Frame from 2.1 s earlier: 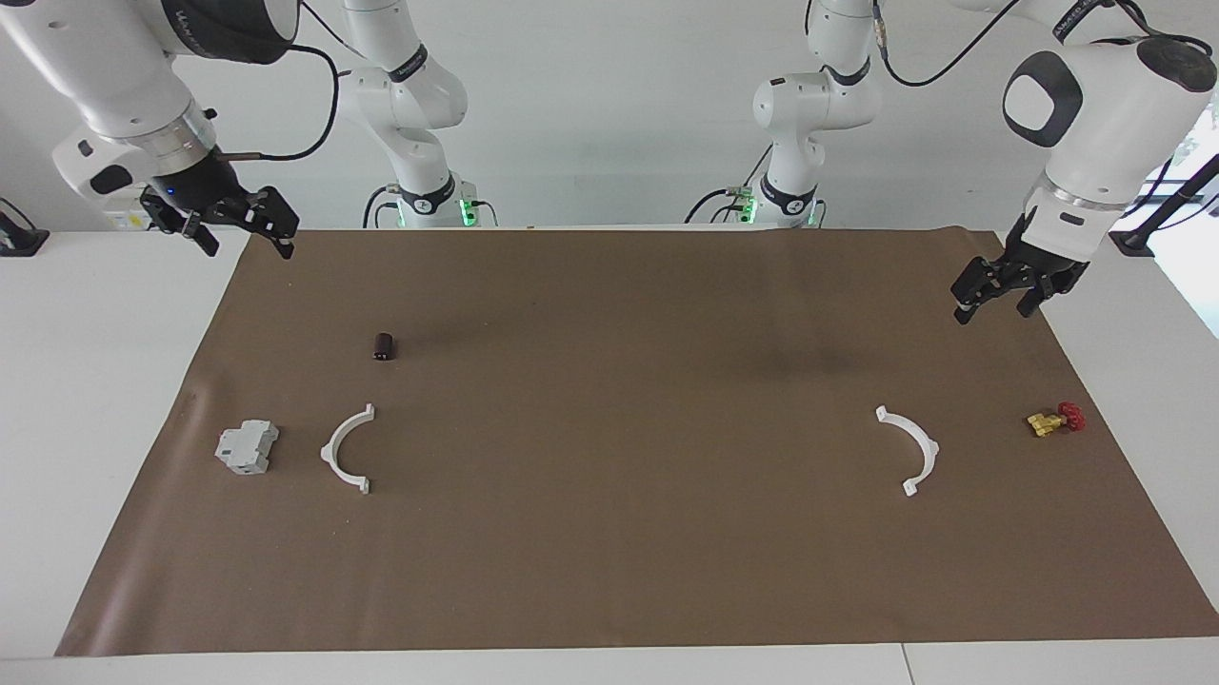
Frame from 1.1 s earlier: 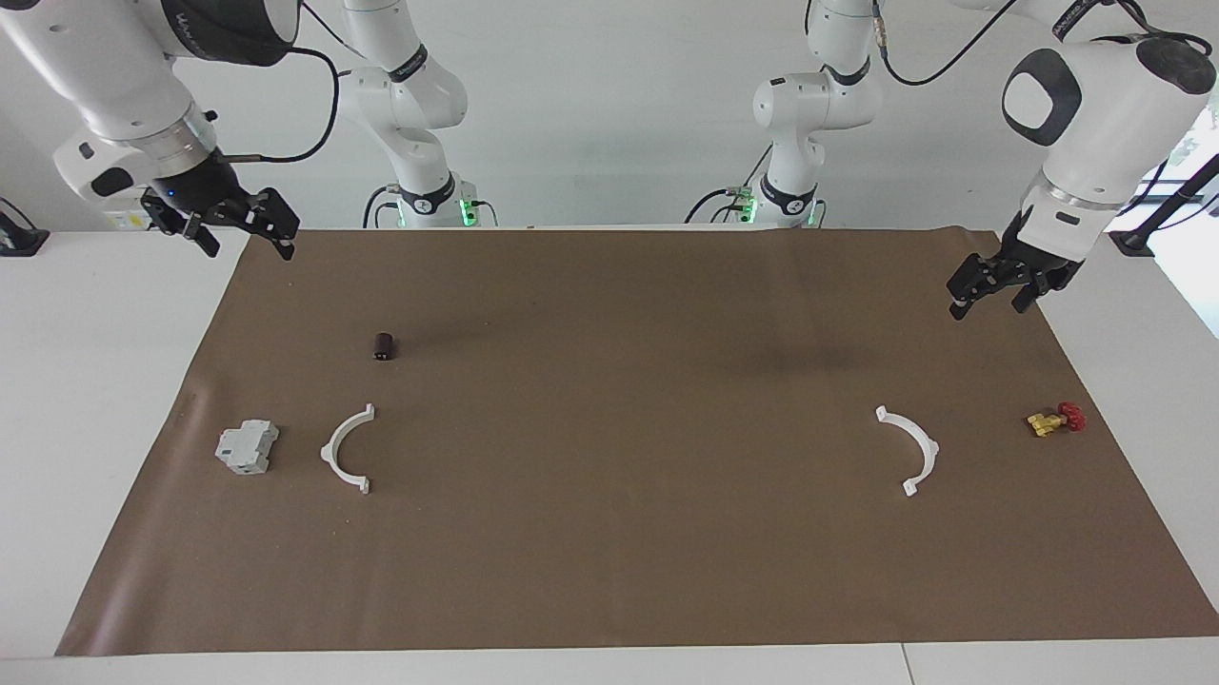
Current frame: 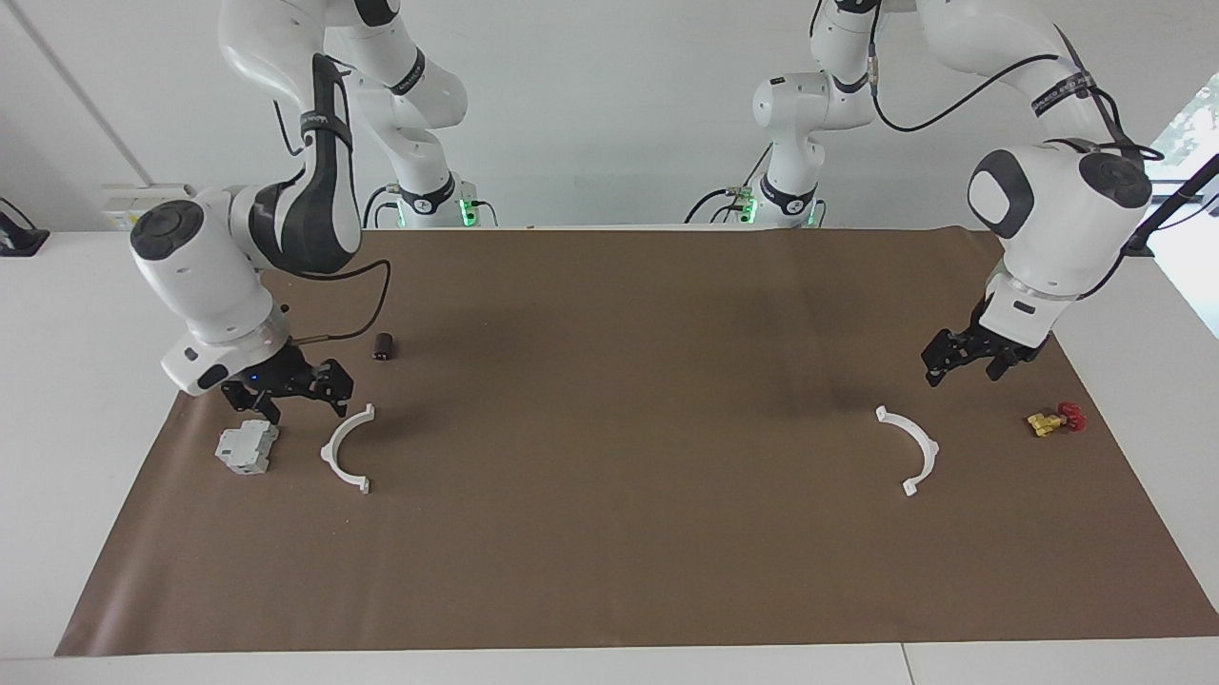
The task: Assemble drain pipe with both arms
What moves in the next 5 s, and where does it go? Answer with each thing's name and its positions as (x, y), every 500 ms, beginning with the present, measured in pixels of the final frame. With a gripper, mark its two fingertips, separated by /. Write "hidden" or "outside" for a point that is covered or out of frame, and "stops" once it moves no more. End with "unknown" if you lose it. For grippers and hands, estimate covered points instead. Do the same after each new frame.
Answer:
white half-ring pipe clamp: (347, 447) (347, 447) (347, 447) (347, 447) (347, 447) (366, 444) (496, 425) (607, 411) (638, 415) stops
white half-ring pipe clamp: (910, 449) (910, 449) (910, 449) (910, 449) (911, 449) (914, 452) (925, 447) (928, 441) (918, 440) (861, 441) (778, 437)
robot's left gripper: (938, 381)/(994, 375) (924, 420)/(977, 414) (910, 448)/(961, 441) (910, 453)/(954, 447) (929, 454)/(945, 452) (933, 454)/(944, 452) (949, 446)/(961, 444) (953, 441)/(964, 439) (944, 440)/(956, 439) (880, 444)/(892, 443) (801, 439)/(813, 438)
robot's right gripper: (278, 420)/(339, 413) (283, 455)/(340, 445) (305, 457)/(349, 450) (311, 456)/(348, 450) (318, 457)/(346, 452) (335, 458)/(347, 455) (479, 431)/(492, 429) (595, 413)/(607, 413) (614, 419)/(625, 419) (613, 426)/(625, 425) (553, 432)/(609, 432)

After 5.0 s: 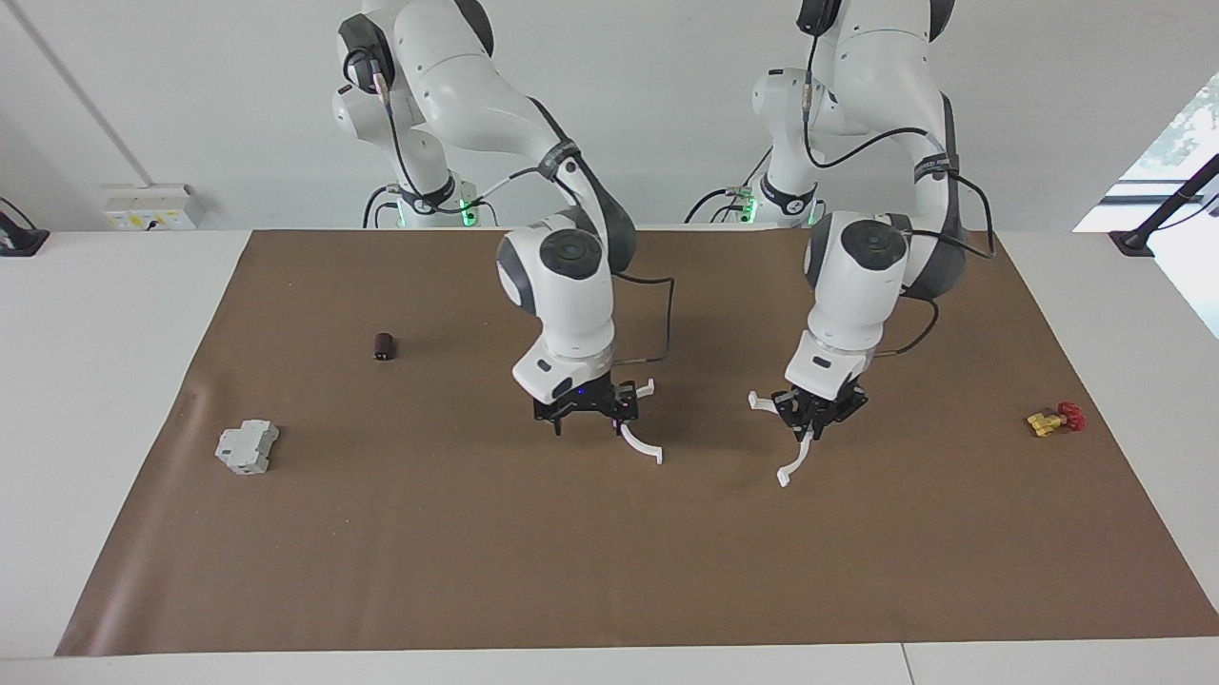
white half-ring pipe clamp: (783, 438) (724, 433) (701, 429) (690, 425) (679, 422) stops
robot's left gripper: (806, 439)/(818, 438) (734, 434)/(745, 432) (709, 430)/(721, 429) (698, 429)/(709, 429) (689, 426)/(700, 426) (687, 427)/(699, 427) (671, 426)/(711, 425) (728, 432)/(783, 425) (829, 425)/(883, 414) (924, 366)/(983, 357) (970, 301)/(1029, 292)
robot's right gripper: (563, 432)/(616, 432) (362, 385)/(428, 390) (257, 298)/(327, 302) (237, 253)/(307, 255) (233, 244)/(303, 245) (231, 251)/(302, 252) stops

